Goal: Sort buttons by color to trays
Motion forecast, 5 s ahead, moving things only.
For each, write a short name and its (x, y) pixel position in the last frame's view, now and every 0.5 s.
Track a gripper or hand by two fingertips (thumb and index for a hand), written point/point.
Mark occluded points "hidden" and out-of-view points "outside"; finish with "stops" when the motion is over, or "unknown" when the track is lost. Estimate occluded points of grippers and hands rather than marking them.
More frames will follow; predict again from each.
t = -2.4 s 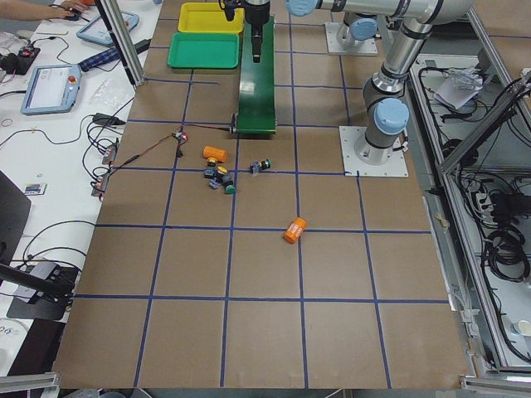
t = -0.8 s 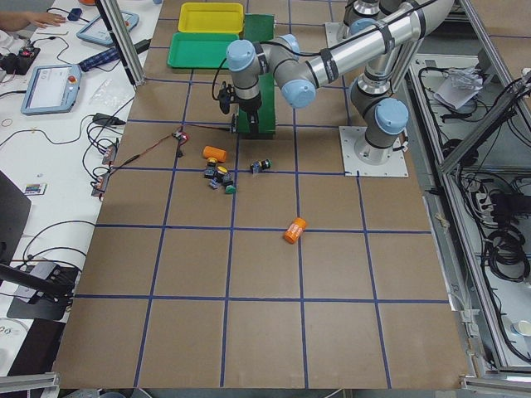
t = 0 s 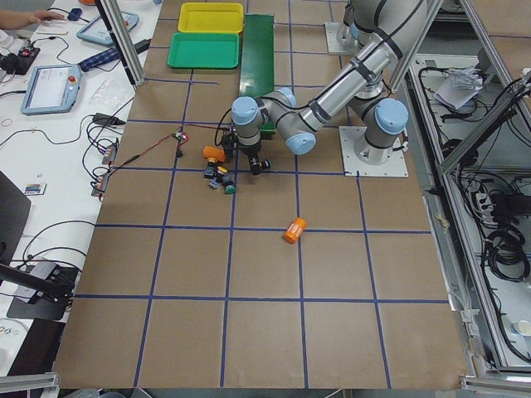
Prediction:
green push button: (261, 167) (261, 167) (260, 159) (259, 136) (258, 119) (257, 110) (257, 105) hidden hidden hidden hidden
person's hand: (48, 23)/(64, 17) (49, 13)/(57, 7) (50, 6)/(52, 1) outside outside outside outside outside outside outside outside
robot's left gripper: (257, 173)/(252, 154) (258, 176)/(254, 161) (255, 168)/(254, 162) (252, 139)/(254, 132) (252, 119)/(255, 113) (255, 109)/(256, 103) (249, 110)/(251, 96) (232, 126)/(236, 109) (217, 154)/(224, 137) (218, 162)/(225, 145) (222, 166)/(228, 149)

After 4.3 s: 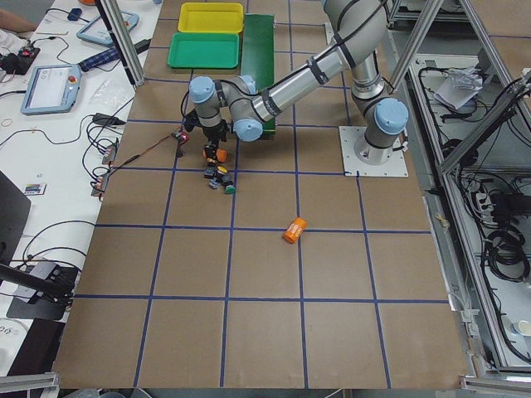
plain orange cylinder: (215, 153) (215, 153) (215, 153) (221, 148) (232, 137) (243, 125) (256, 98) (258, 98) (258, 97) (258, 93) (258, 89)
robot's left gripper: (216, 159)/(224, 142) (221, 167)/(228, 149) (222, 165)/(228, 149) (224, 162)/(227, 153) (230, 153)/(234, 144) (242, 135)/(251, 128) (251, 104)/(262, 102) (253, 104)/(265, 102) (245, 105)/(266, 100) (249, 145)/(265, 130) (264, 190)/(273, 169)

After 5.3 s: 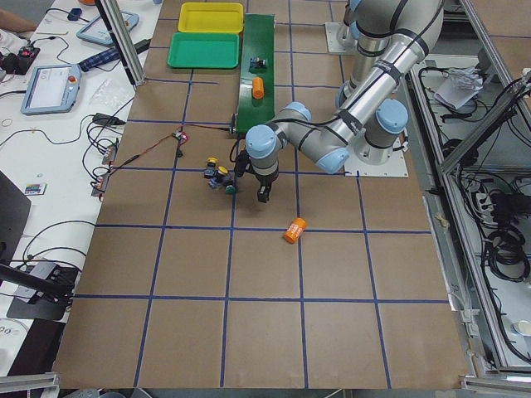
green push button: (258, 64) (258, 61) (258, 58) (258, 55) (258, 52) (258, 49) (258, 46) (259, 44) hidden hidden hidden
plain orange cylinder: (258, 87) (258, 84) (258, 81) (258, 78) (258, 75) (258, 72) (258, 69) (258, 66) hidden hidden hidden
orange cylinder with white print: (295, 230) (295, 230) (295, 230) (295, 230) (294, 229) (291, 224) (272, 183) (256, 137) (254, 107) (255, 106) (257, 105)
robot's left gripper: (268, 200)/(274, 178) (290, 228)/(289, 205) (295, 237)/(292, 213) (302, 242)/(295, 219) (296, 240)/(290, 219) (294, 231)/(291, 219) (266, 196)/(266, 183) (256, 148)/(253, 137) (258, 111)/(251, 104) stops
robot's right gripper: outside outside outside outside outside (261, 22)/(263, 12) (262, 35)/(264, 25) (257, 38)/(259, 28) (257, 40)/(259, 30) (257, 42)/(259, 34) (256, 40)/(257, 36)

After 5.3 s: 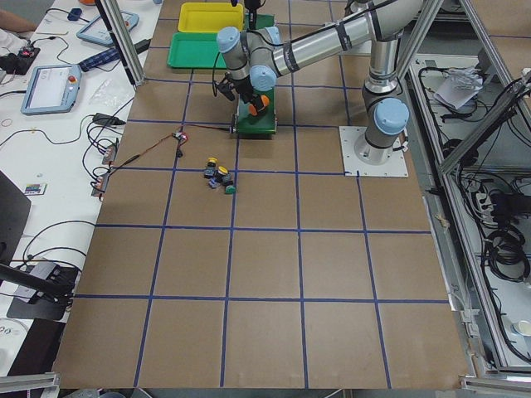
green push button: hidden hidden hidden (220, 29) (220, 34) (219, 39) (218, 41) (218, 41) hidden hidden hidden
plain orange cylinder: hidden hidden hidden (259, 48) (259, 46) (259, 44) (259, 41) (259, 38) (259, 35) (259, 33) (259, 30)
orange cylinder with white print: (258, 104) (257, 100) (255, 95) (254, 91) (254, 89) (255, 86) (255, 83) (256, 80) hidden hidden hidden
yellow push button: (218, 177) (218, 177) (218, 177) (218, 177) (218, 177) (218, 177) (218, 174) (222, 162) (234, 140) (246, 118) (255, 104)
robot's left gripper: (258, 117)/(247, 106) (240, 146)/(234, 130) (223, 171)/(218, 153) (216, 179)/(211, 160) (219, 188)/(213, 169) (220, 185)/(215, 168) (221, 176)/(219, 169) (225, 165)/(222, 159) (240, 133)/(236, 128) (253, 109)/(248, 105) (256, 110)/(251, 107)
robot's right gripper: (250, 35)/(251, 32) (238, 26)/(238, 23) (230, 25)/(231, 22) (218, 36)/(218, 32) (218, 39)/(219, 35) (217, 29)/(219, 19) (231, 6)/outside outside stops

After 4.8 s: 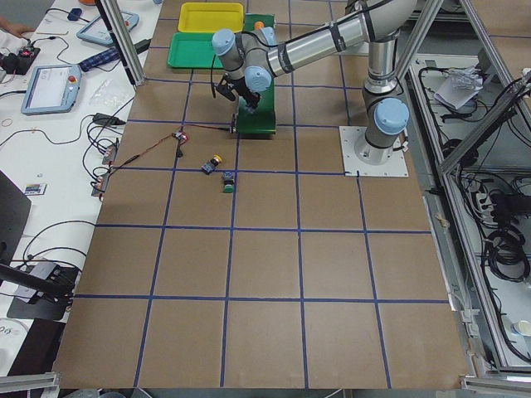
plain orange cylinder: (259, 31) (259, 28) (259, 26) (259, 23) (260, 21) (260, 19) (260, 16) (260, 14) (260, 12) stops
yellow push button: (254, 104) (257, 105) (259, 103) (259, 99) (259, 95) (259, 92) (259, 89) (259, 86) (259, 84) hidden hidden
yellow push button: (212, 164) (212, 164) (212, 164) (212, 164) (212, 164) (212, 164) (212, 164) (215, 156) (217, 146) (228, 132) (240, 118)
robot's left gripper: (255, 108)/(250, 105) (258, 115)/(247, 108) (241, 133)/(231, 120) (208, 161)/(207, 144) (205, 172)/(205, 155) (212, 175)/(211, 158) (214, 176)/(212, 159) (213, 171)/(212, 162) (219, 151)/(218, 141) (235, 122)/(238, 113) (243, 112)/(251, 106)

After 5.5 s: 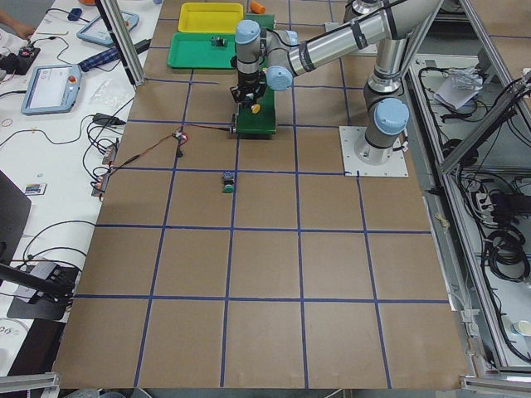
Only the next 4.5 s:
orange cylinder with white print: hidden hidden hidden (259, 35) (259, 33) (259, 31) (260, 28) (260, 27) stops
yellow push button: (251, 103) (254, 103) (256, 102) (258, 102) (258, 99) (259, 96) (259, 92) hidden hidden hidden
green push button: (228, 182) (228, 182) (228, 182) (228, 182) (228, 182) (228, 182) (228, 182) (231, 168) (233, 152) (235, 143)
robot's left gripper: (245, 107)/(256, 106) (252, 106)/(263, 106) (245, 103)/(265, 103) (226, 123)/(246, 117) (219, 162)/(240, 153) (212, 178)/(234, 174) (217, 185)/(237, 180) (225, 183)/(234, 180) (224, 166)/(233, 163) (235, 133)/(244, 130)
robot's right gripper: outside outside outside outside (264, 15)/(263, 4) (264, 25)/(263, 14) (262, 33)/(261, 23) (263, 37)/(261, 26) (267, 38)/(262, 27) (269, 36)/(259, 26)

